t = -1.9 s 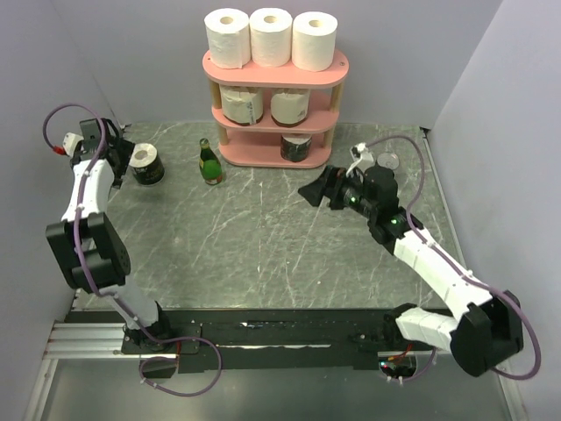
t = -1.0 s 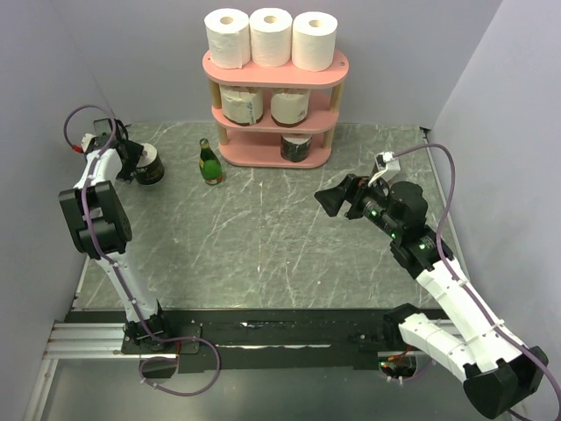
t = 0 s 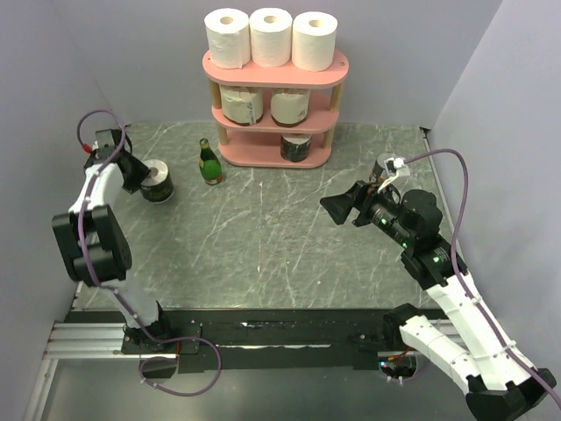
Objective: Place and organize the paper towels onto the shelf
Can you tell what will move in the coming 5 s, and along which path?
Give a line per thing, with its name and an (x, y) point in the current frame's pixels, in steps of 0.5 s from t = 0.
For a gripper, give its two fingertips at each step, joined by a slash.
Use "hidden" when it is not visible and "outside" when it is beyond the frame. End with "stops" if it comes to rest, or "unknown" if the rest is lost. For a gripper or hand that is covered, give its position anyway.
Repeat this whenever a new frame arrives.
black-wrapped paper roll: (156, 181) (221, 193) (257, 166) (256, 156) (259, 154) (259, 157) (258, 165) (257, 187) (257, 188) (257, 187) (261, 185)
robot's left gripper: (141, 186)/(149, 177) (204, 196)/(214, 189) (243, 168)/(251, 161) (242, 164)/(250, 156) (243, 155)/(252, 145) (243, 153)/(251, 144) (239, 149)/(249, 137) (237, 164)/(254, 157) (238, 181)/(259, 197) (247, 188)/(259, 208) (253, 186)/(259, 197)
robot's right gripper: (322, 199)/(345, 196) (325, 201)/(347, 199) (331, 202)/(353, 200) (337, 203)/(361, 201) stops

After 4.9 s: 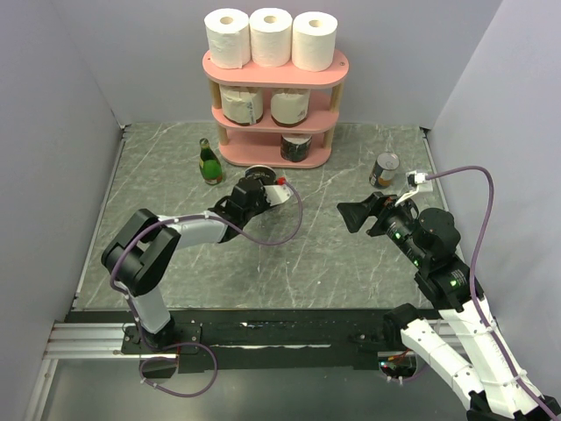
robot's left gripper: (252, 186)/(259, 198) (258, 187)/(263, 191) (243, 171)/(249, 171) (225, 171)/(239, 167) (247, 176)/(271, 184) (262, 191)/(284, 208) (261, 188)/(277, 205) (259, 186)/(271, 195) (244, 180)/(258, 180) (226, 182)/(249, 174) (233, 193)/(250, 175)

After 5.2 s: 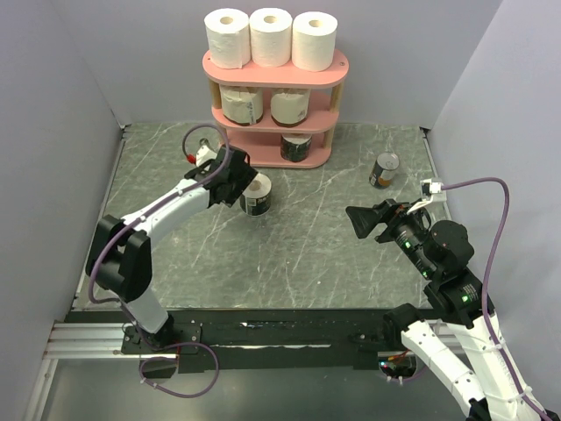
black-wrapped paper roll: (255, 194) (256, 194) (256, 179) (255, 162) (253, 154) (256, 150) (256, 147) (260, 147) (254, 145) stops
robot's left gripper: (238, 195)/(253, 176) (244, 204)/(255, 188) (248, 195)/(253, 186) (244, 169)/(248, 160) (243, 162)/(248, 154) (246, 155)/(251, 146) (242, 158)/(251, 143) (247, 156)/(255, 150) (260, 150)/(260, 150) (261, 148)/(261, 148) (256, 149)/(256, 149)
robot's right gripper: (349, 207)/(375, 205) (350, 206)/(375, 205) (350, 206)/(376, 204) (352, 205)/(378, 203) (351, 204)/(378, 202) (350, 204)/(378, 202) (350, 203)/(377, 201) (351, 204)/(378, 202) (351, 204)/(378, 202) (344, 199)/(371, 197) (339, 197)/(365, 196)

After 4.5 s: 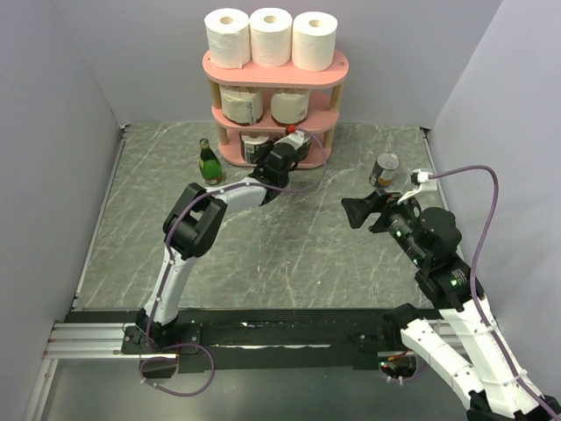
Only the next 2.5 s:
robot's left gripper: (261, 149)/(261, 149) (256, 149)/(256, 149) (269, 149)/(276, 152) (238, 138)/(272, 146) (224, 169)/(255, 180) (227, 173)/(257, 185)
robot's right gripper: (343, 199)/(370, 197) (338, 197)/(365, 196) (340, 203)/(368, 202) (356, 199)/(386, 201) (352, 203)/(379, 206) (345, 201)/(372, 204)

